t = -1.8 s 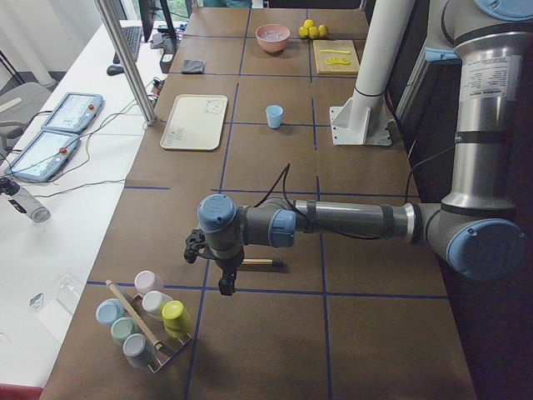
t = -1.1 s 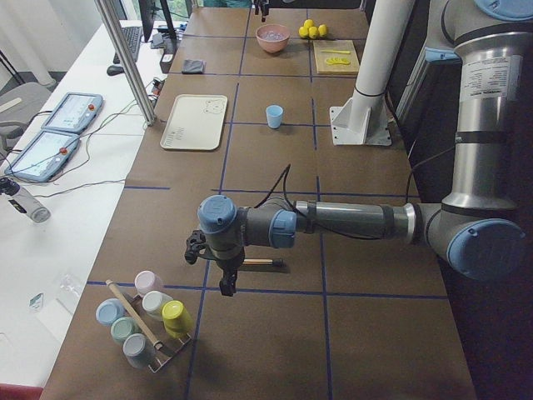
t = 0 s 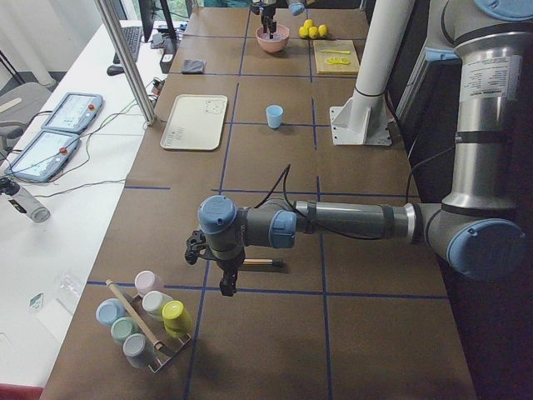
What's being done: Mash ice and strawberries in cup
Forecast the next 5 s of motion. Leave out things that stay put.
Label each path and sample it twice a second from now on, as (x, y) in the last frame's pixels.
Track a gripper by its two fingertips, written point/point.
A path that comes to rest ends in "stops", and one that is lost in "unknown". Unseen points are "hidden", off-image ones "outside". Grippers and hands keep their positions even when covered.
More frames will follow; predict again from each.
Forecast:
clear ice cube: (271, 37) (271, 37) (265, 34) (259, 32) (250, 41) (246, 55) (253, 76) (259, 89) (264, 101) (269, 109) (272, 112)
robot's right gripper: (273, 40)/(267, 35) (274, 42)/(269, 37) (272, 42)/(270, 40) (262, 36)/(261, 35) (251, 35)/(250, 34) (247, 56)/(247, 54) (255, 80)/(255, 78) (263, 107)/(264, 104) (269, 112)/(269, 109) (273, 113)/(273, 110) (275, 116)/(276, 106)

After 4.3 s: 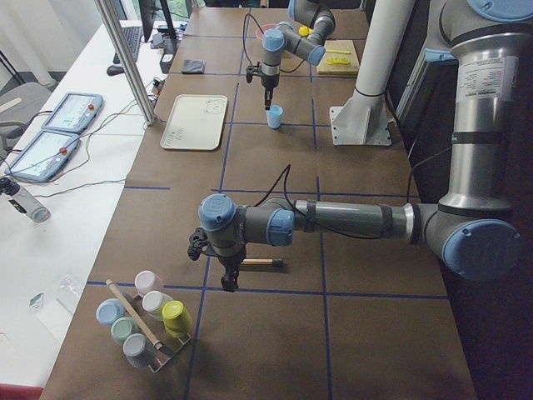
robot's right gripper: (270, 112)/(271, 109) (275, 115)/(275, 109) (274, 113)/(275, 101) (264, 85)/(263, 76) (256, 55)/(254, 47) (264, 34)/(259, 27) (273, 29)/(268, 23) (273, 32)/(269, 26) (273, 33)/(270, 28) (274, 35)/(271, 30) (274, 37)/(272, 32)

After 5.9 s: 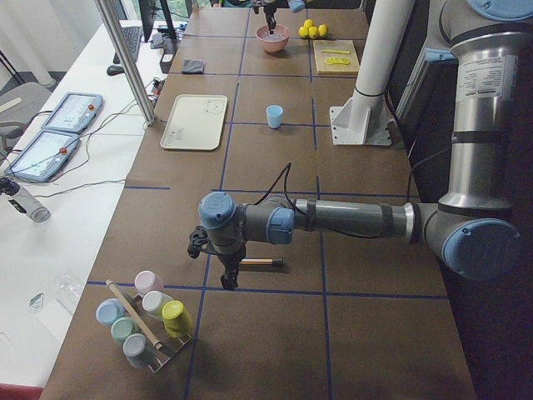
clear ice cube: (272, 35) (268, 37) (263, 39) (258, 42) (263, 60) (267, 81) (270, 103) (272, 111) (272, 112) hidden hidden
robot's right gripper: (275, 36)/(273, 34) (271, 33)/(269, 31) (260, 24)/(259, 22) (259, 38)/(259, 36) (268, 72)/(268, 70) (272, 101)/(272, 98) (275, 112)/(275, 109) (275, 112)/(276, 109) (275, 114)/(277, 104) (275, 109)/(277, 97) (265, 85)/(264, 75)

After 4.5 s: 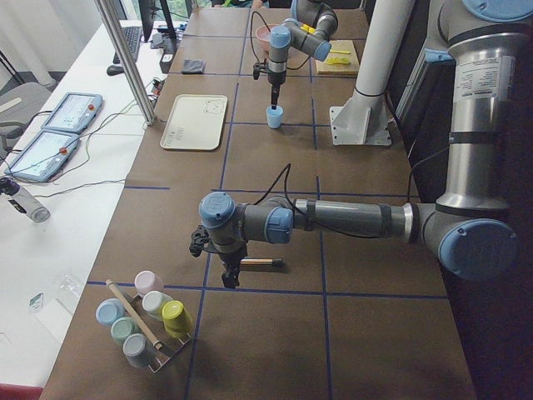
clear ice cube: hidden hidden (277, 38) (277, 38) (277, 38) (277, 38) (277, 38) (277, 38) (276, 37) (270, 47) (263, 62)
robot's right gripper: (275, 107)/(276, 96) (264, 82)/(263, 71) (260, 47)/(256, 39) (272, 34)/(267, 27) (277, 36)/(271, 30) (276, 37)/(272, 31) (279, 40)/(275, 34) (280, 41)/(277, 37) (279, 40)/(277, 38) (266, 36)/(264, 33) (258, 56)/(258, 53)

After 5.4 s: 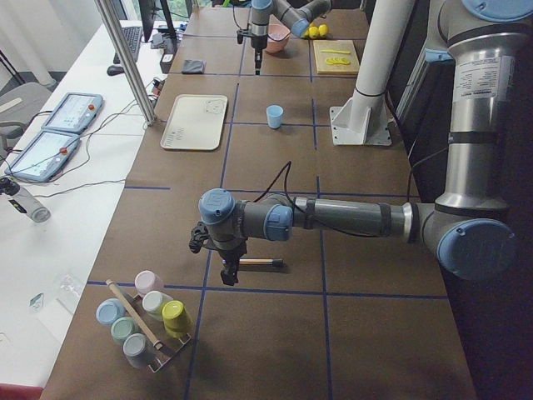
clear ice cube: (257, 73) (265, 95) hidden hidden hidden hidden hidden hidden hidden hidden hidden
robot's left gripper: (235, 281)/(244, 255) (235, 282)/(244, 255) (237, 281)/(245, 255) (237, 282)/(246, 255) (237, 280)/(245, 254) (235, 282)/(244, 255) (228, 289)/(235, 260) (229, 292)/(237, 262) (229, 292)/(237, 262) (236, 291)/(244, 261) (209, 272)/(222, 245)
robot's right gripper: (260, 77)/(260, 75) (268, 101)/(269, 98) (275, 110)/(276, 107) (276, 113)/(278, 103) (261, 100)/(263, 89) (241, 68)/(241, 59) (239, 37)/(236, 30) (252, 16)/(249, 9) (267, 8)/(266, 1) stops

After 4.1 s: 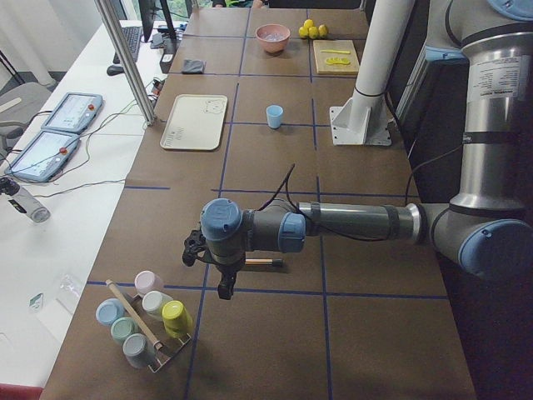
red strawberry: hidden hidden (283, 228) (283, 228) (283, 228) (283, 228) (283, 228) (283, 228) (283, 228) (276, 207) (265, 177)
robot's left gripper: (230, 293)/(238, 263) (233, 289)/(242, 260) (204, 265)/(217, 238) (216, 239)/(225, 215) (243, 234)/(248, 212) (261, 236)/(266, 215) (273, 237)/(278, 216) (278, 236)/(283, 216) (281, 232)/(283, 223) (280, 221)/(282, 215) (267, 190)/(269, 184)

